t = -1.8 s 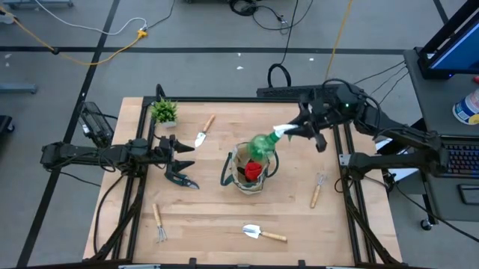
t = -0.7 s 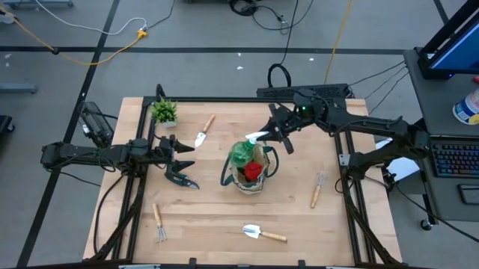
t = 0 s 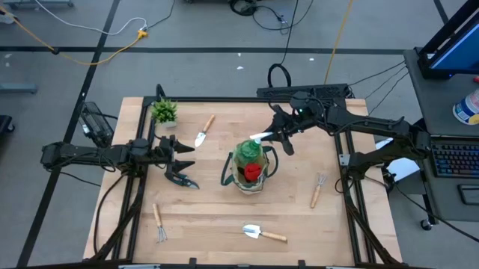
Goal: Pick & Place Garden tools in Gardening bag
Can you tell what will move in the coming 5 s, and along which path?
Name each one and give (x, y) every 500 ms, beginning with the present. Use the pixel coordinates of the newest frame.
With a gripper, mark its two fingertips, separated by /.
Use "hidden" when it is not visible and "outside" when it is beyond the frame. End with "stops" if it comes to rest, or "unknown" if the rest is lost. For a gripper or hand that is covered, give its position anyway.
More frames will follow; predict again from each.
robot's right gripper: (261, 139)/(260, 136) (263, 141)/(263, 138) (261, 144)/(260, 142) (259, 147)/(259, 144) (259, 149)/(258, 145) (257, 147)/(256, 139) (256, 136)/(256, 135) (257, 143)/(257, 142) (254, 137)/(254, 137) (259, 127)/(259, 127) (266, 122)/(266, 122)

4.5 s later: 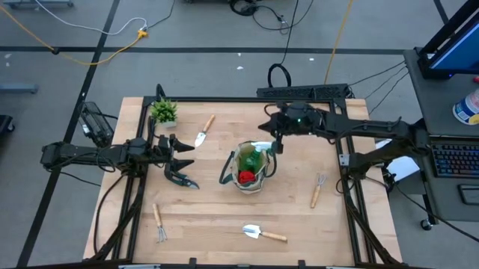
robot's right gripper: (259, 127)/(259, 127) (266, 122)/(266, 122) (282, 136)/(282, 136) (287, 150)/(287, 150) (297, 176)/(297, 176) (307, 186)/(307, 186) (307, 190)/(305, 187) (314, 203)/(308, 197) (317, 206)/(309, 198) (312, 204)/(303, 196) (323, 205)/(313, 196)

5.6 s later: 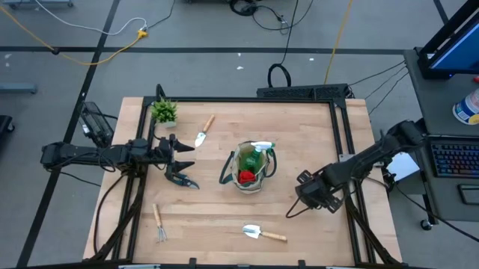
wooden-handled hand rake: hidden hidden hidden hidden hidden hidden (263, 186) (248, 160) (242, 153) stops
robot's right gripper: (320, 202)/(311, 193) (319, 199)/(311, 191) (314, 192)/(312, 190) (312, 194)/(310, 192) (303, 206)/(300, 204) (277, 207)/(276, 204) (259, 184)/(258, 180) (245, 154)/(244, 150) (236, 152)/(236, 149) stops

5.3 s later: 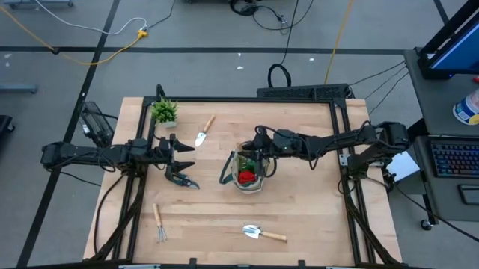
robot's left gripper: (195, 150)/(195, 163) (195, 150)/(195, 163) (195, 150)/(195, 163) (195, 150)/(195, 163) (195, 150)/(195, 163) (195, 149)/(194, 162) (195, 149)/(193, 159) (195, 149)/(193, 159) (193, 139)/(194, 146) (193, 131)/(202, 139) (198, 125)/(209, 132)
robot's right gripper: (238, 152)/(238, 149) (233, 155)/(234, 152) (235, 157)/(236, 153) (236, 156)/(237, 152) (241, 158)/(242, 150) (234, 146)/(235, 142) (244, 141)/(244, 141) (268, 140)/(268, 140) (275, 142)/(275, 142) stops

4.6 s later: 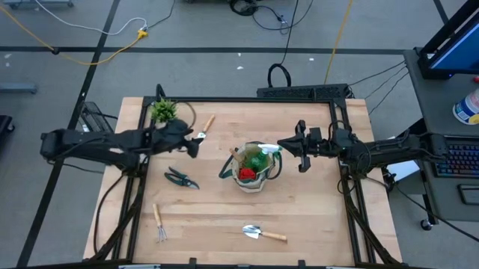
robot's left gripper: (194, 130)/(204, 138) (197, 123)/(209, 130) (198, 124)/(210, 130) (202, 128)/(212, 134) (202, 128)/(213, 134) (202, 124)/(214, 129) (206, 126)/(217, 130) (204, 121)/(215, 127) (205, 121)/(216, 126) (208, 121)/(215, 124) (209, 122)/(212, 123)
robot's right gripper: (277, 142)/(277, 142) (277, 141)/(277, 141) (277, 142)/(277, 142) (275, 148)/(275, 148) (289, 143)/(289, 143) stops

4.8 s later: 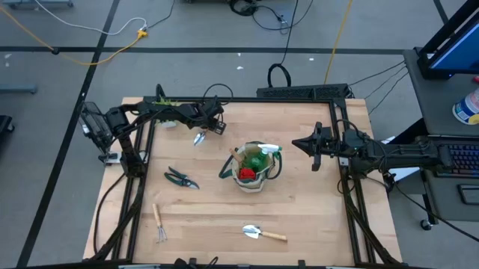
narrow wooden-handled trowel: (205, 131) (206, 130) (208, 130) (205, 130) (201, 126) (208, 121) (220, 118) (221, 136) (226, 146) (232, 153) (239, 161)
robot's left gripper: (209, 121)/(213, 123) (210, 126)/(213, 127) (210, 127)/(212, 128) (209, 124)/(211, 125) (205, 116)/(207, 117) (212, 104)/(215, 105) (226, 106)/(227, 108) (228, 127)/(226, 129) (227, 139)/(225, 142) (230, 150)/(229, 154) (238, 156)/(237, 161)

